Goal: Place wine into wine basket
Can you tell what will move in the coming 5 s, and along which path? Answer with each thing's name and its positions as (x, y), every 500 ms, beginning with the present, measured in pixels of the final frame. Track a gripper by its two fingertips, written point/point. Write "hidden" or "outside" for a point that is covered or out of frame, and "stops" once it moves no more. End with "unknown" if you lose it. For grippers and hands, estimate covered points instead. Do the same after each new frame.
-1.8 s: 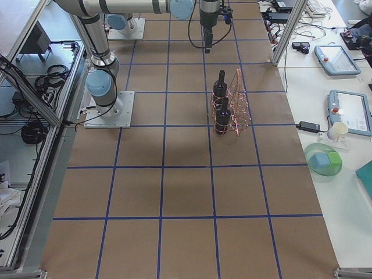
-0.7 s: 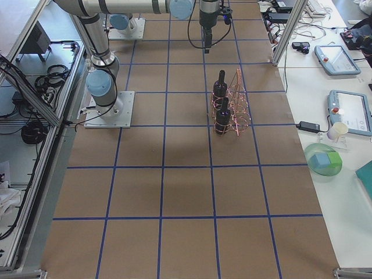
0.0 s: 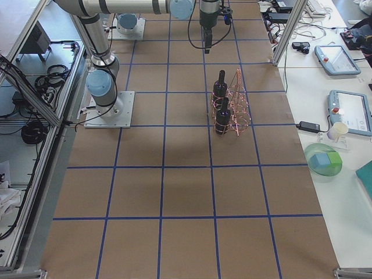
robot's left gripper: outside outside outside outside outside outside outside outside (200, 4)/(202, 7) (187, 19)/(189, 22) (182, 26)/(185, 28)

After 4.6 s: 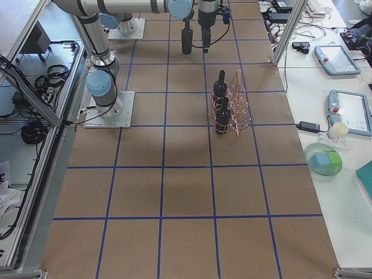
dark wine bottle: (187, 38) (185, 41) (183, 44) (181, 47) stops
robot's left gripper: (185, 21)/(188, 24) (182, 27)/(185, 29) (182, 27)/(184, 30) (180, 30)/(183, 32) (180, 30)/(182, 33) (181, 24)/(187, 30) outside/(198, 3) outside outside outside outside
robot's right gripper: (204, 41)/(205, 52) (204, 41)/(205, 52) (204, 41)/(205, 52) (204, 41)/(205, 52) (205, 41)/(206, 52) (204, 41)/(205, 52) (204, 40)/(206, 51) (200, 34)/(203, 45) (193, 23)/(196, 32) (184, 15)/(187, 24) (180, 19)/(182, 28)

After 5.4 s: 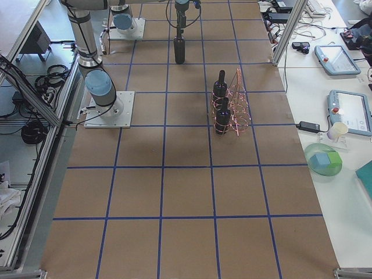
dark wine bottle: (179, 47) (179, 47) (179, 47) (179, 47) (179, 47) (179, 47) (181, 46) (186, 49) (189, 58) (192, 68) (198, 75)
robot's right gripper: (179, 24)/(181, 33) (179, 24)/(182, 33) (179, 25)/(181, 34) (178, 27)/(180, 35) (178, 30)/(179, 36) (178, 31)/(178, 35) (178, 31)/(179, 35) (186, 31)/(187, 34) (193, 32)/(195, 36) (192, 46)/(194, 50) (192, 63)/(195, 68)

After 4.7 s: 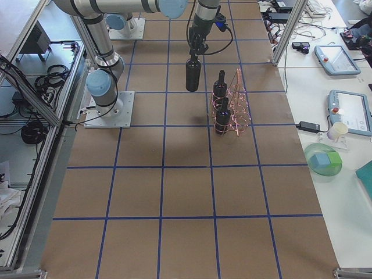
dark wine bottle: (193, 73) (203, 77) (213, 81) (222, 86) (223, 89) (223, 92) (223, 93) (223, 95) (223, 98) (223, 100) (222, 101)
robot's right gripper: (192, 55)/(194, 60) (198, 66)/(201, 71) (212, 70)/(215, 74) (220, 69)/(224, 73) (223, 72)/(227, 76) (221, 75)/(225, 79) (221, 77)/(225, 81) (221, 79)/(225, 83) (222, 82)/(226, 86) (222, 84)/(225, 88) (221, 86)/(224, 91)

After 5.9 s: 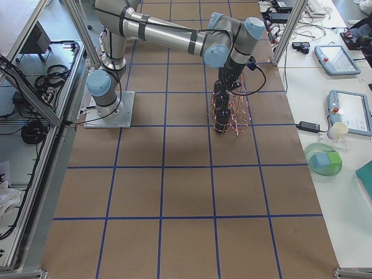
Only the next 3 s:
robot's right gripper: (220, 89)/(224, 93) (219, 91)/(222, 95) (217, 87)/(223, 95) (215, 73)/(225, 85) (211, 49)/(216, 62) (208, 34)/(209, 46) (205, 33)/(207, 44)

